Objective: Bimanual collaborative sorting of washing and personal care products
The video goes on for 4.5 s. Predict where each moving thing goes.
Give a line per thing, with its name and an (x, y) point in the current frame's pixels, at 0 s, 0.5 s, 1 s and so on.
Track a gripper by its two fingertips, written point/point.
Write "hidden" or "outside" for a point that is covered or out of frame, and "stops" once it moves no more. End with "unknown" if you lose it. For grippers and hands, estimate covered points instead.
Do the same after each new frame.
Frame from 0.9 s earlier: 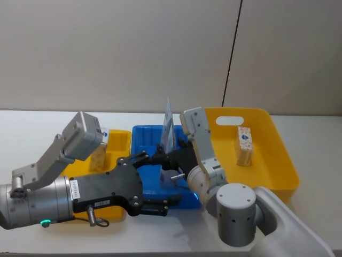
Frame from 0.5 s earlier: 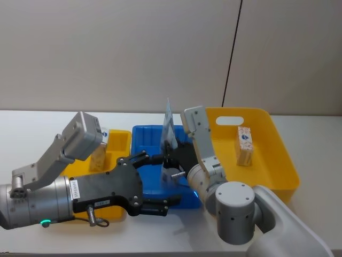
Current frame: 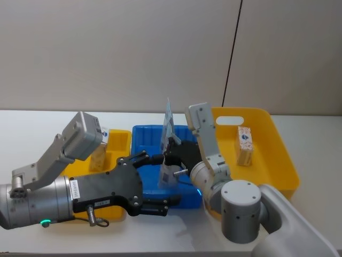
light blue and white refill pouch: (170, 157) (168, 139) (176, 118) (203, 98) (227, 104) (254, 139) (262, 171) (258, 180) stops
robot's right gripper: (170, 138)/(171, 138) (167, 120)/(168, 120) (178, 90)/(179, 90) (212, 72)/(213, 71) (235, 80)/(236, 79) (242, 98)/(247, 98) (236, 98)/(256, 97) (222, 93)/(254, 91) (212, 99)/(242, 95) (207, 120)/(234, 110)

